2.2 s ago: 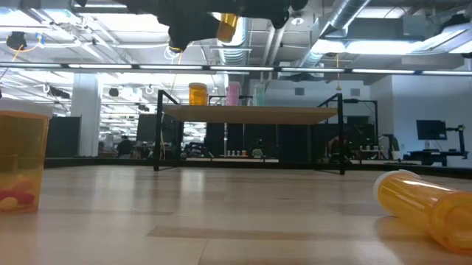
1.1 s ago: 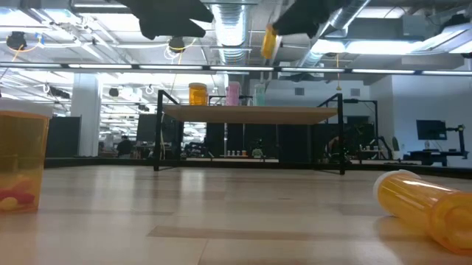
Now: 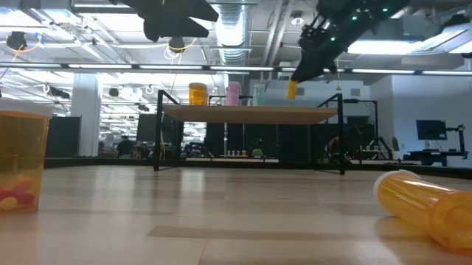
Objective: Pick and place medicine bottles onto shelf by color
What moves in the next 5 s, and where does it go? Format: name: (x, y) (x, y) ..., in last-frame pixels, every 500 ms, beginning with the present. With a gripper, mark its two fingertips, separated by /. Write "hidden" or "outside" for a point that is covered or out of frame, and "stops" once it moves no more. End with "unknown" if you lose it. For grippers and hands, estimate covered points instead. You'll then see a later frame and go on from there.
small orange medicine bottle: (292, 88) (289, 101) stops
robot's left gripper: (209, 34)/(217, 19) (208, 38)/(216, 23) (209, 37)/(216, 22) (209, 37)/(216, 22) (208, 39)/(215, 23) (202, 51)/(210, 37) (208, 42)/(219, 31) (219, 62)/(231, 55) (231, 68)/(245, 61) (220, 81)/(236, 74) (224, 98)/(239, 93)
robot's right gripper: (292, 78)/(296, 80) (287, 98)/(291, 99) (286, 99)/(290, 100) (285, 98)/(292, 100) (300, 66)/(307, 71) (295, 18)/(299, 31) (293, 12)/(296, 26) (294, 13)/(297, 26) (302, 19)/(304, 32) stops

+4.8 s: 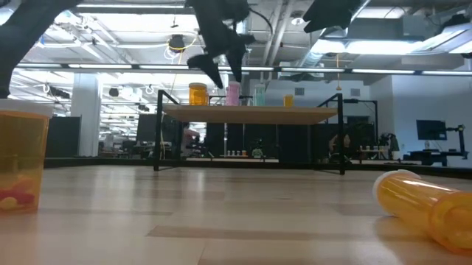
robot's left gripper: (222, 87)/(238, 82) (226, 99)/(242, 94) (226, 99)/(240, 95) (230, 98)/(238, 96) (230, 98)/(238, 96) (231, 97)/(237, 96) (233, 97)/(240, 95) stops

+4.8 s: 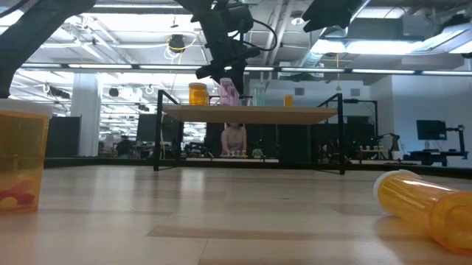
robot's left gripper: (234, 97)/(240, 95) (234, 97)/(245, 93) (227, 67)/(238, 64) (224, 59)/(229, 54) (239, 38)/(244, 32) (235, 49)/(240, 43) (224, 66)/(232, 62) (222, 68)/(233, 63) (219, 73)/(231, 66) (217, 83)/(229, 77) (222, 81)/(232, 75)
robot's right gripper: (303, 19)/(305, 31) (303, 19)/(305, 31) (303, 20)/(305, 32) (303, 19)/(305, 31) (304, 20)/(306, 32) (304, 14)/(305, 27) (300, 9)/(301, 23) stops

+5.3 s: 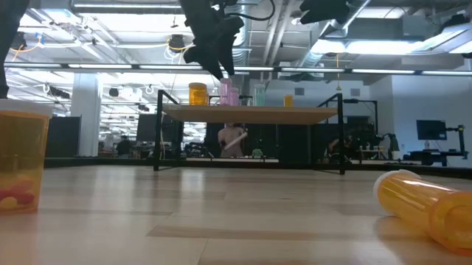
robot's left gripper: (223, 81)/(231, 76) (220, 83)/(233, 78) (224, 95)/(236, 90) (225, 94)/(234, 91) (226, 94)/(231, 93) (234, 91)/(239, 88) (234, 91)/(239, 89) (237, 101)/(241, 99) (235, 102)/(240, 100) (235, 102)/(244, 99) (238, 86)/(250, 81)

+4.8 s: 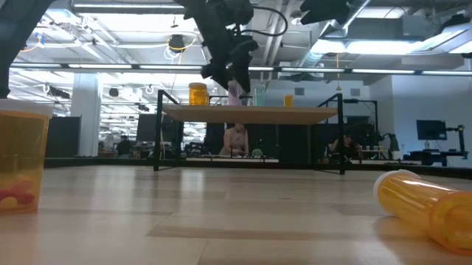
robot's left gripper: (236, 98)/(247, 94) (233, 67)/(246, 63) (240, 9)/(252, 3) outside (210, 3)/outside (165, 18)/outside (138, 82)/(103, 46) (109, 88)/(58, 55) (95, 81)/(38, 41) (84, 94)/(12, 56) (67, 124)/outside
robot's right gripper: (301, 10)/(302, 23) (301, 10)/(302, 23) (307, 21)/(307, 33) (308, 26)/(307, 39) (312, 18)/(309, 32) (305, 10)/(303, 26) (306, 11)/(303, 26) (304, 7)/(303, 18) outside/(319, 2) outside/(333, 2) outside/(331, 9)

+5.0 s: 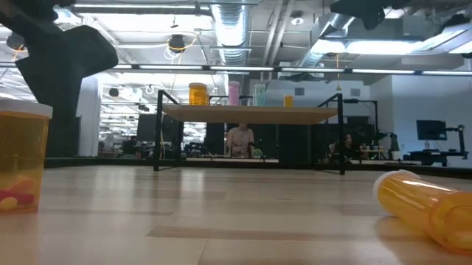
orange bottle with pills: (15, 157) (15, 157) (23, 157) (31, 157) (38, 158) (38, 158) (38, 158) (38, 158) (38, 158) (42, 157) (59, 157)
robot's left gripper: (65, 126)/outside (65, 122)/(4, 103) (60, 120)/(15, 106) (84, 102)/(57, 92) (85, 101)/(50, 86) (40, 80)/outside (40, 116)/outside (40, 155)/outside (69, 166)/outside (74, 197)/(8, 200) (70, 197)/(47, 198)
robot's right gripper: outside/(331, 9) outside/(331, 10) outside/(331, 10) outside/(331, 10) outside/(331, 9) outside/(331, 11) outside/(331, 10) outside/(331, 11) outside/(329, 17) (334, 2)/(326, 19) (334, 1)/(326, 19)

